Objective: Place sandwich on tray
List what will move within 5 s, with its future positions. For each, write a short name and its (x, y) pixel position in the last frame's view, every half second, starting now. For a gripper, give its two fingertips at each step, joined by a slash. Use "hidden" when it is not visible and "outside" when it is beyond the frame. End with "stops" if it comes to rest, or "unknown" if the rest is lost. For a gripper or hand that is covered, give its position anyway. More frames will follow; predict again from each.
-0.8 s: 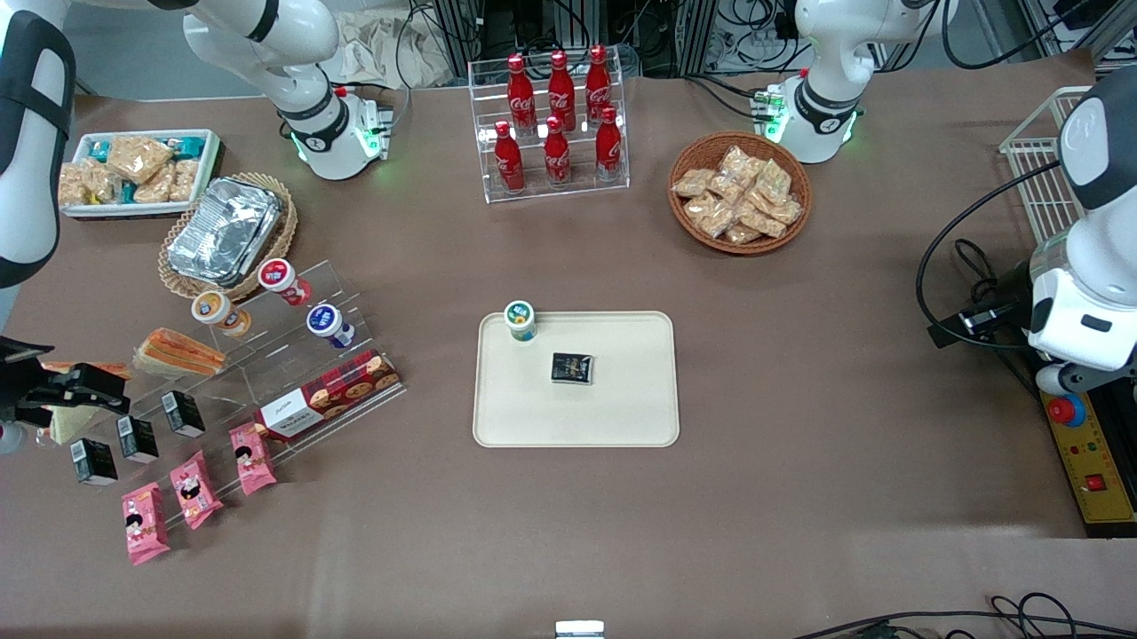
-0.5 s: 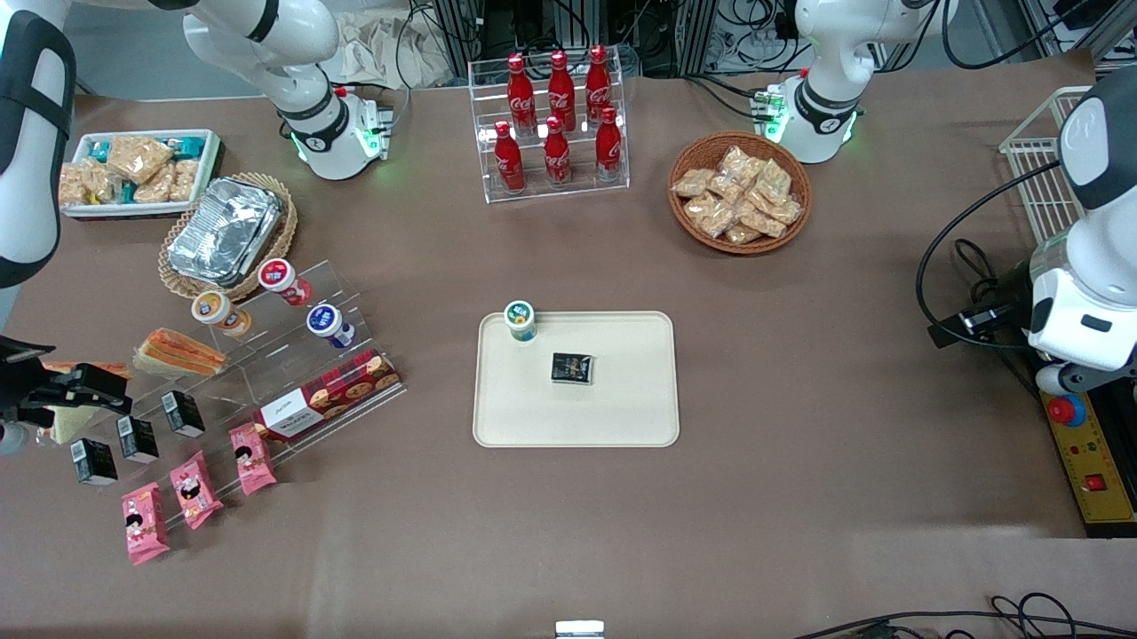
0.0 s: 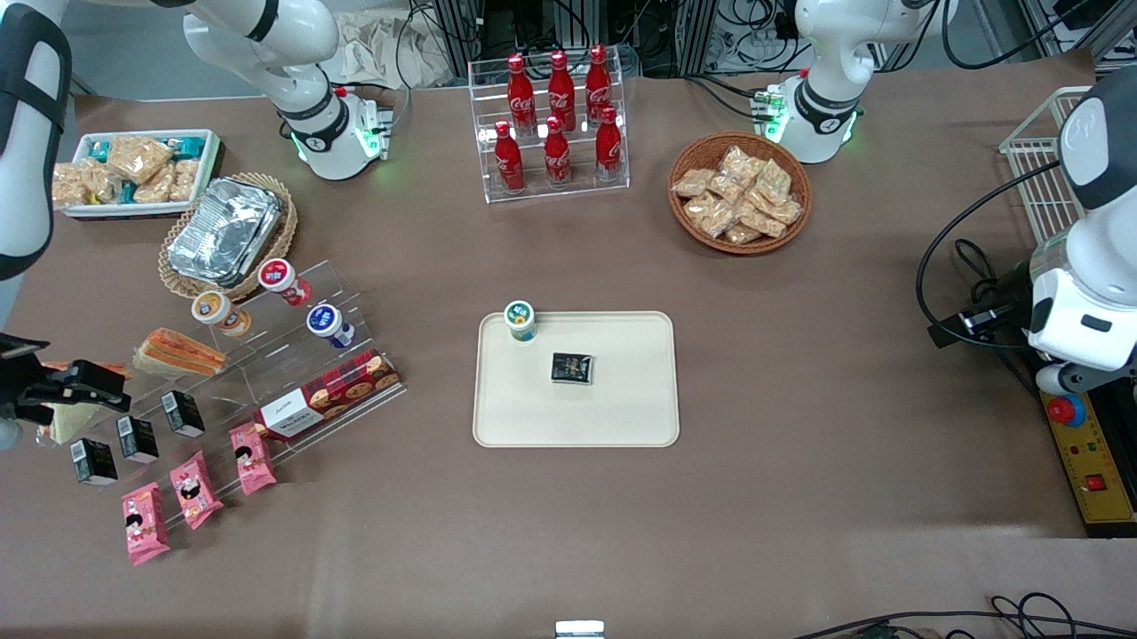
wrapped triangular sandwich: (76, 398) (76, 398) (76, 398) (76, 398) (77, 398) (77, 398) (78, 399) (69, 402) (48, 410) (145, 425) (334, 444)
gripper: (55, 415)/(125, 404) (1, 381)/(70, 377) outside/(21, 373) outside/(7, 399) outside/(27, 415) (30, 386)/(57, 420) (57, 389)/(76, 414) (67, 400)/(78, 412) (16, 406)/(30, 415) (113, 421)/(130, 417) (306, 425)/(322, 413)

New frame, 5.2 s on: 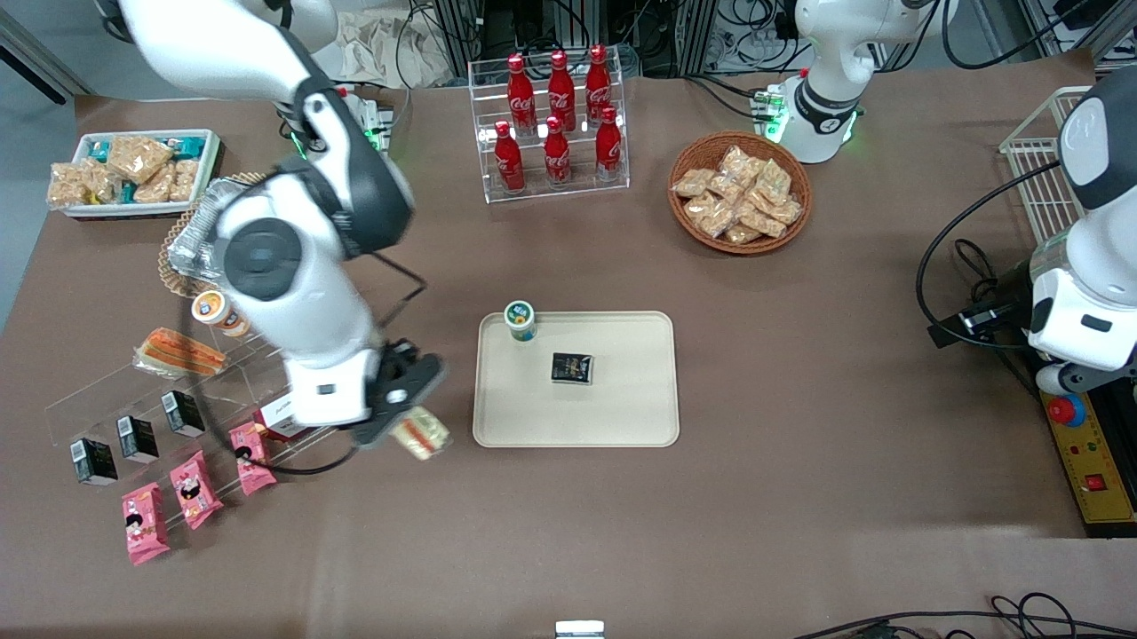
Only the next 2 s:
wrapped triangular sandwich: (418, 431) (487, 425) (529, 415) (547, 411) (566, 407)
gripper: (386, 415)/(399, 402) (465, 421)/(473, 407) (536, 407)/(541, 394) (550, 406)/(556, 385) (529, 425)/(551, 380)

